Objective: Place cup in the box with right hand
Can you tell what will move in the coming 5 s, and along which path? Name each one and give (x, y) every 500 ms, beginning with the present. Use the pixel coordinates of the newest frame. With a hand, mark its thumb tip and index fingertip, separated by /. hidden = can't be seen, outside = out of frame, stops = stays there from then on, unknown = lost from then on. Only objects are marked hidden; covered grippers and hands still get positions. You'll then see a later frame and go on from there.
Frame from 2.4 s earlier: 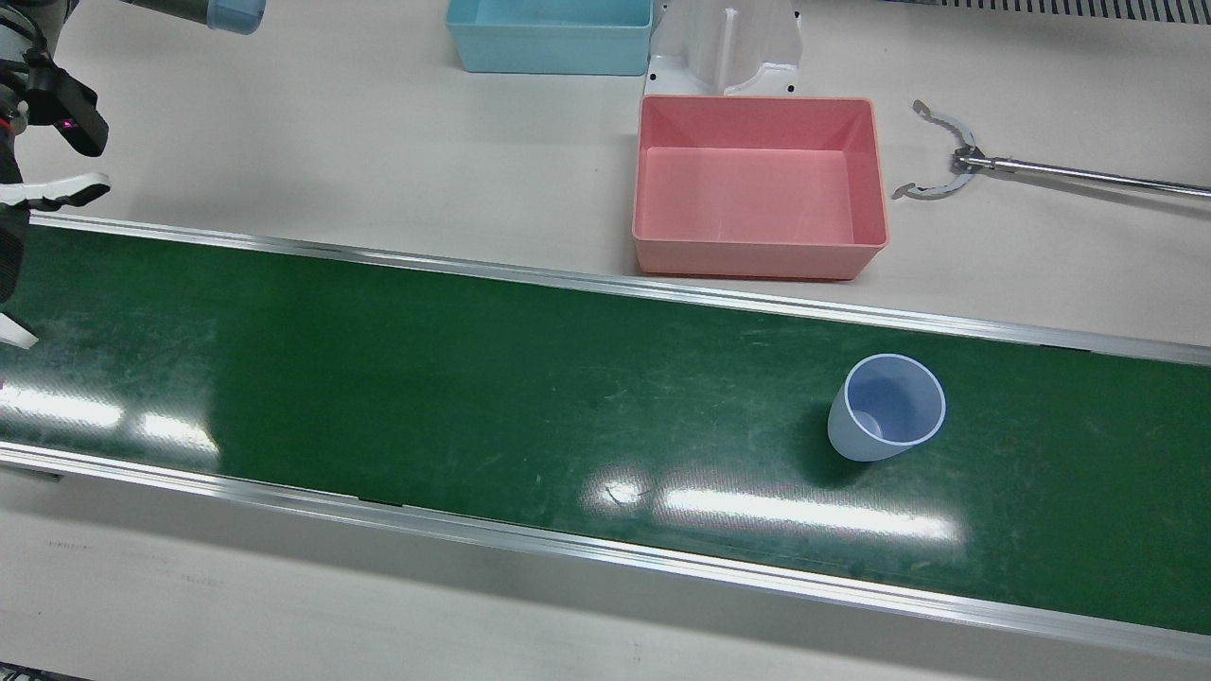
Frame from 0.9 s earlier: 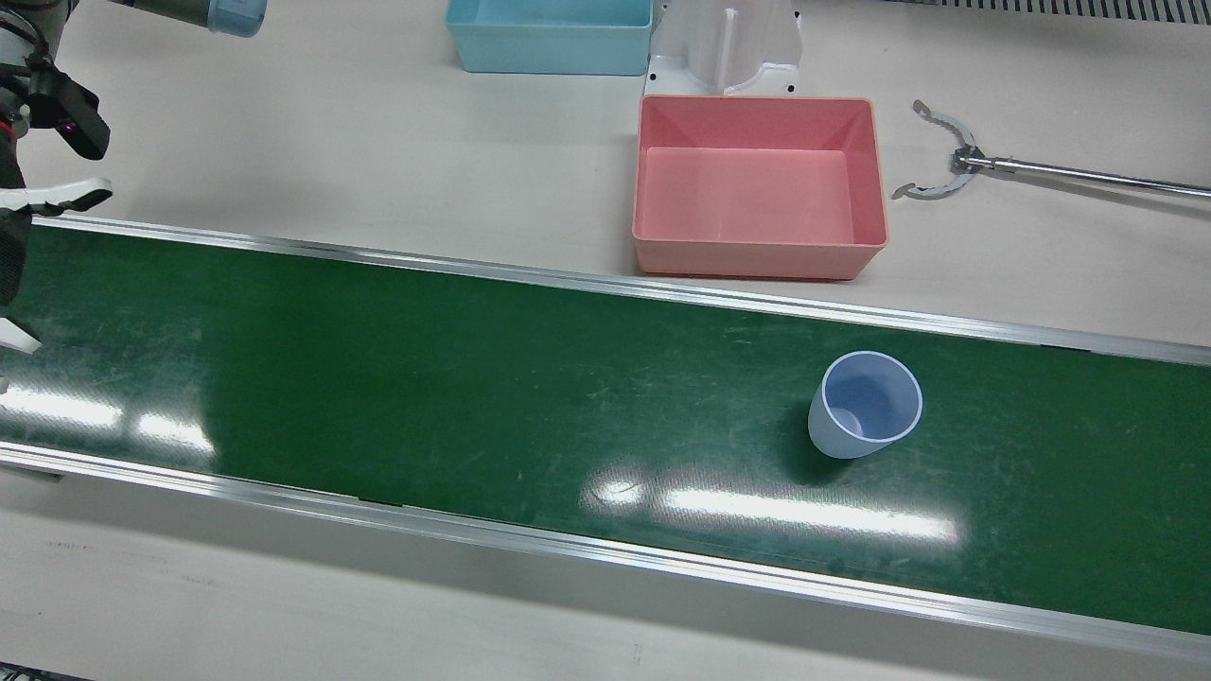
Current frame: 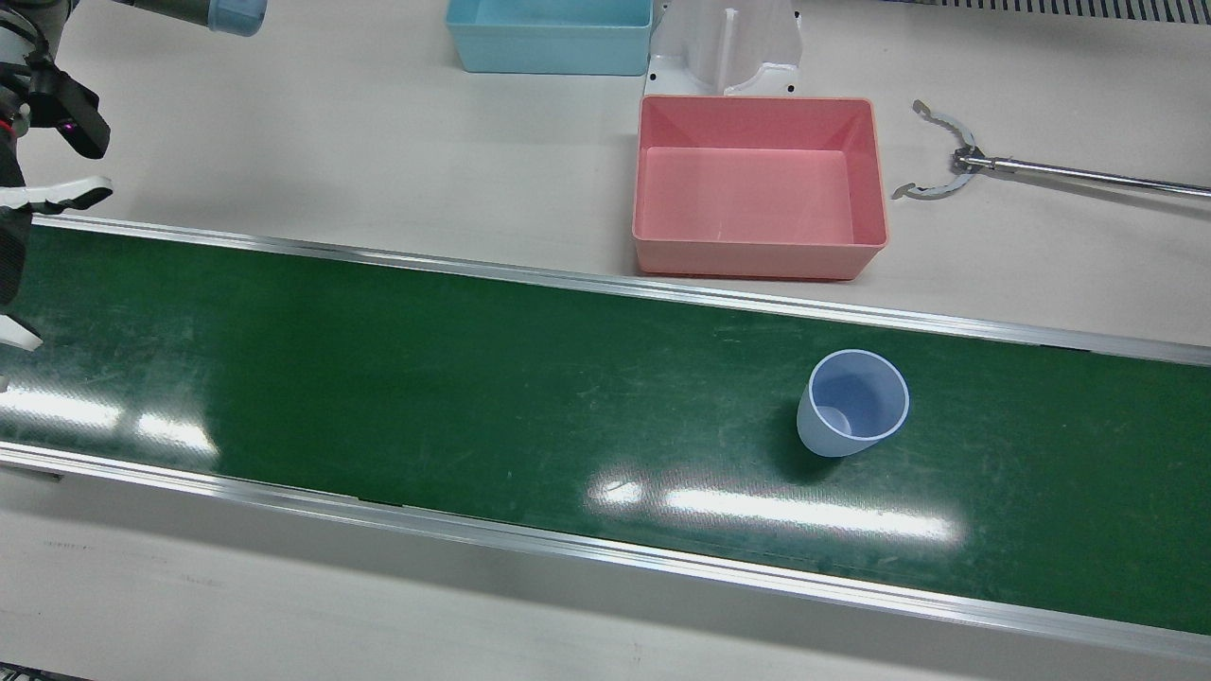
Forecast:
blue plastic cup: (853, 401) (847, 400) (840, 400) (833, 399) (827, 398) (820, 397) (812, 396) (805, 395) (799, 394) (792, 393) (784, 392)
white five-fingered robot hand: (112, 183)/(42, 342) (108, 179)/(31, 343) (105, 175)/(20, 344) (109, 174)/(20, 347) (140, 183)/(64, 357) (169, 191)/(102, 368) (174, 190)/(101, 375) (178, 191)/(104, 378) (181, 195)/(111, 377) stops

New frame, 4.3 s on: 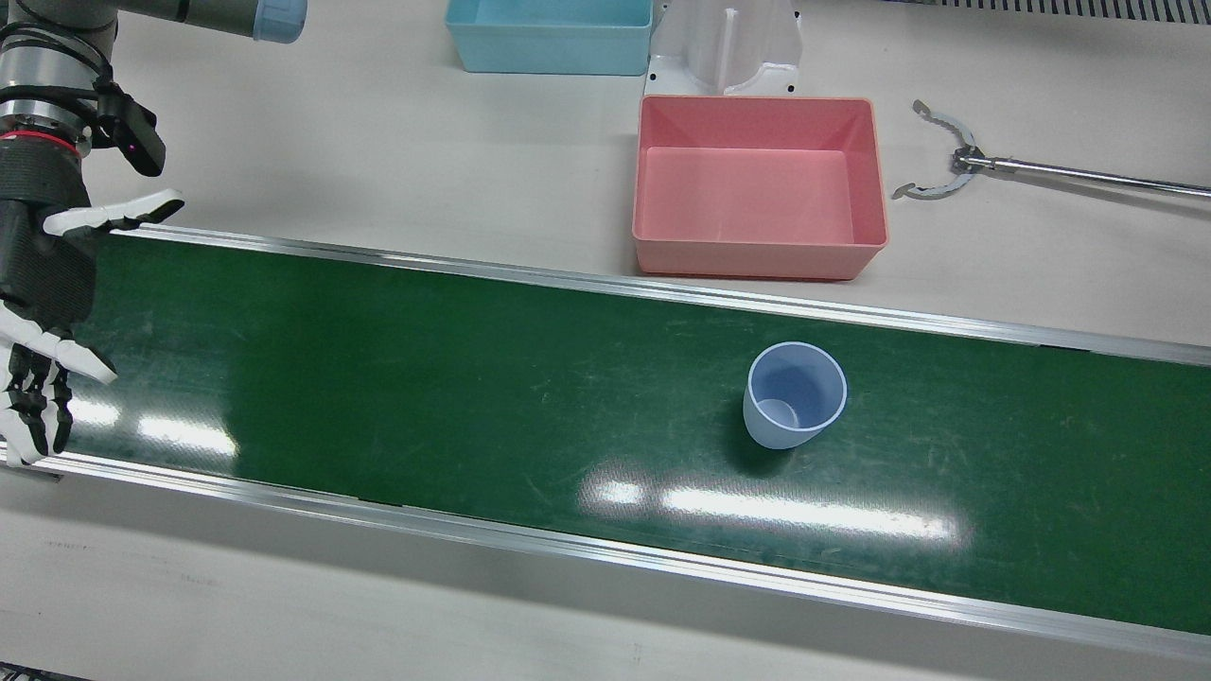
blue plastic cup: (795, 393) (787, 393) (780, 392) (773, 392) (767, 391) (761, 390) (754, 389) (747, 388) (740, 387) (733, 386) (726, 385)
white five-fingered robot hand: (184, 197)/(115, 376) (185, 197)/(118, 376) (187, 197)/(121, 375) (162, 191)/(87, 371) (113, 181)/(36, 360) (70, 173)/(13, 345) (72, 179)/(16, 349) (136, 204)/(53, 380) (202, 222)/(109, 394) (271, 232)/(180, 395) (340, 243)/(250, 397)

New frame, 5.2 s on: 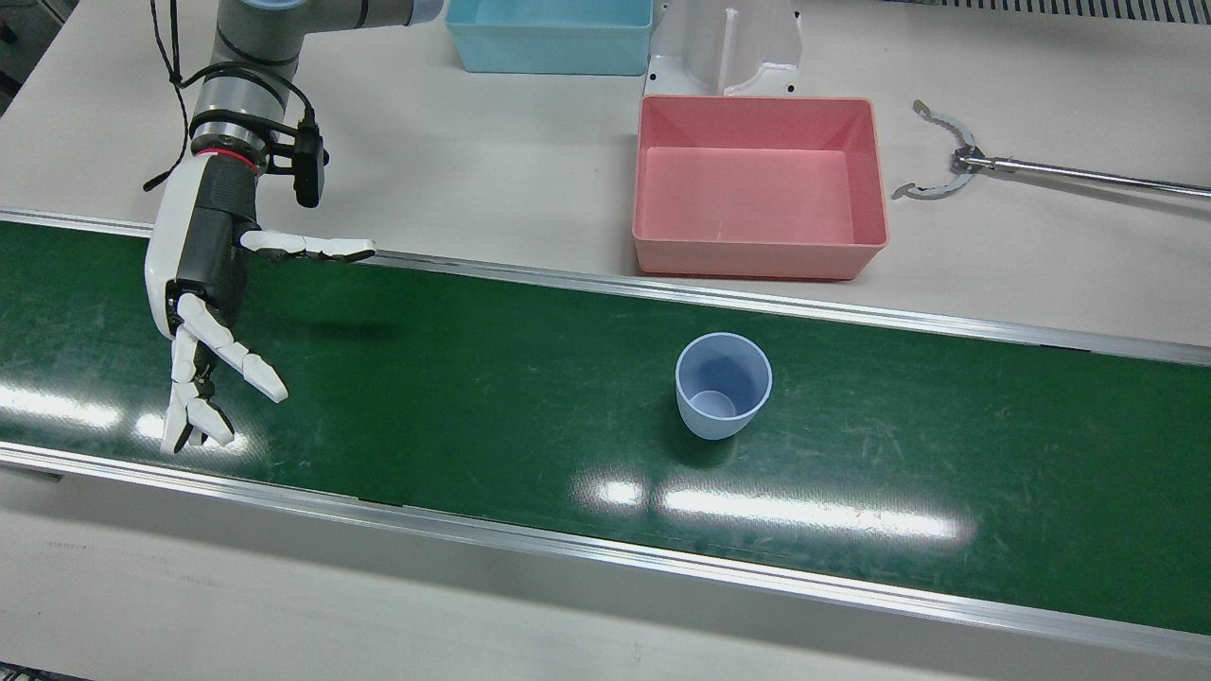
blue plastic cup: (723, 384) (716, 384) (709, 383) (702, 382) (695, 381) (688, 380) (681, 379) (674, 378) (667, 377) (661, 377) (654, 375)
white five-fingered robot hand: (373, 248)/(284, 397) (407, 269)/(318, 416) (451, 273)/(373, 417) (493, 271)/(429, 411) (496, 289)/(433, 420) (500, 307)/(437, 430) (509, 294)/(448, 435) (526, 287)/(468, 436) (544, 288)/(490, 438) (562, 289)/(512, 440) (586, 295)/(540, 445)

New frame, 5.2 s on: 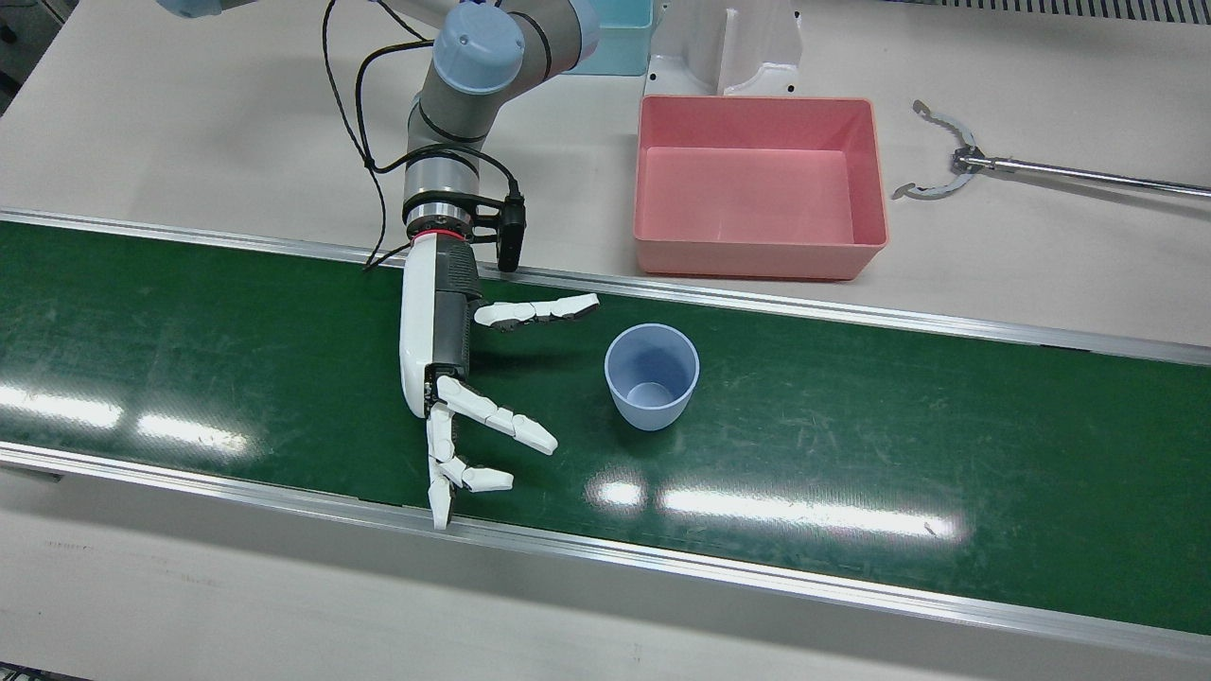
blue plastic cup: (651, 375) (645, 374) (638, 373) (630, 373) (624, 372) (618, 371) (611, 370) (603, 369) (597, 368) (590, 368) (583, 367)

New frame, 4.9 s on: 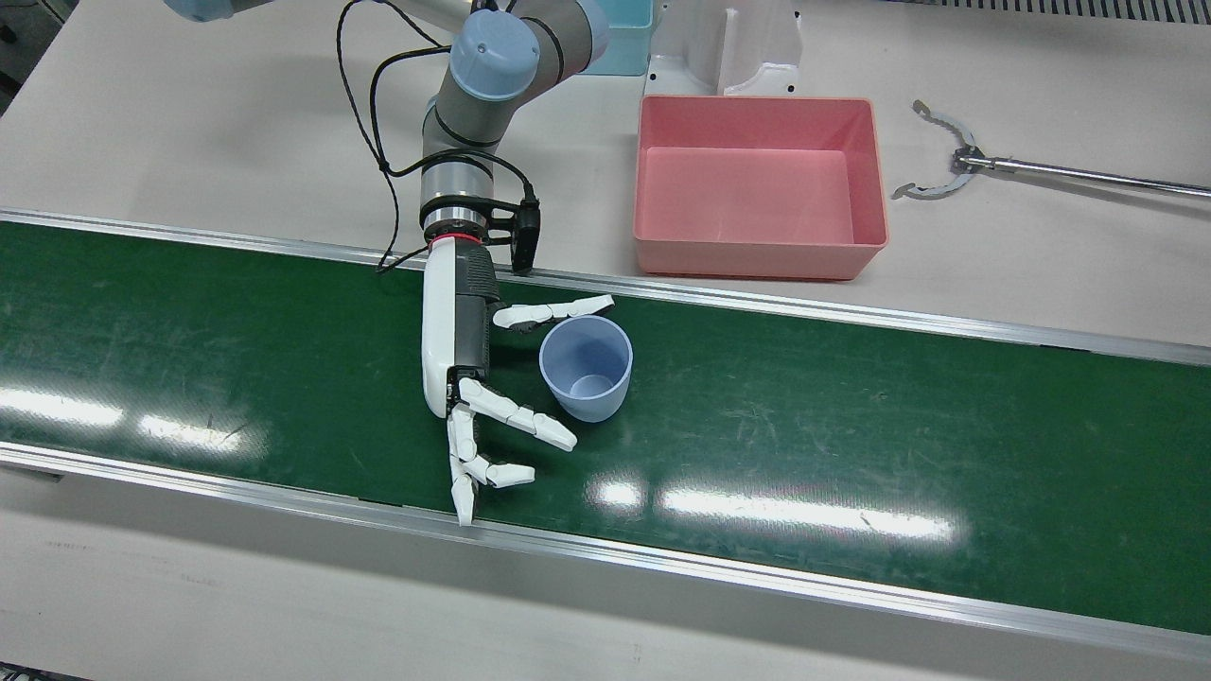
blue plastic cup: (585, 367) (578, 366) (572, 365) (585, 333) (600, 298) (631, 226) (684, 111) (688, 119) (693, 126) (699, 123) (703, 126)
white five-fingered robot hand: (613, 301)/(573, 445) (614, 302)/(577, 439) (615, 303)/(581, 434) (628, 271)/(598, 396) (643, 235)/(616, 354) (669, 162)/(654, 274) (708, 45)/(716, 147) (709, 62)/(717, 157) (710, 77)/(720, 166) (715, 71)/(727, 159) (694, 71)/(706, 154)

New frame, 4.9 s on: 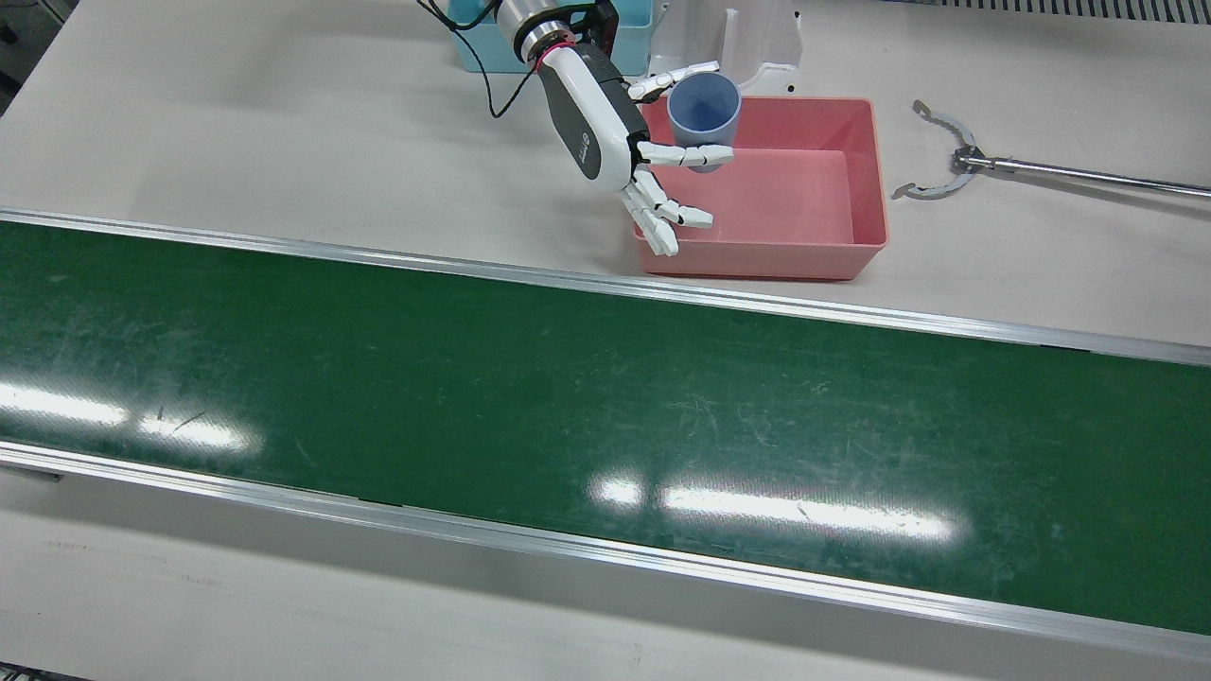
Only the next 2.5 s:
blue plastic cup: (704, 121) (700, 143) (696, 165) (693, 187) stops
white five-fingered robot hand: (719, 66)/(732, 153) (607, 90)/(612, 158) (495, 114)/(492, 162) (383, 137)/(372, 166) (222, 196)/(197, 269) (59, 256)/(21, 375)

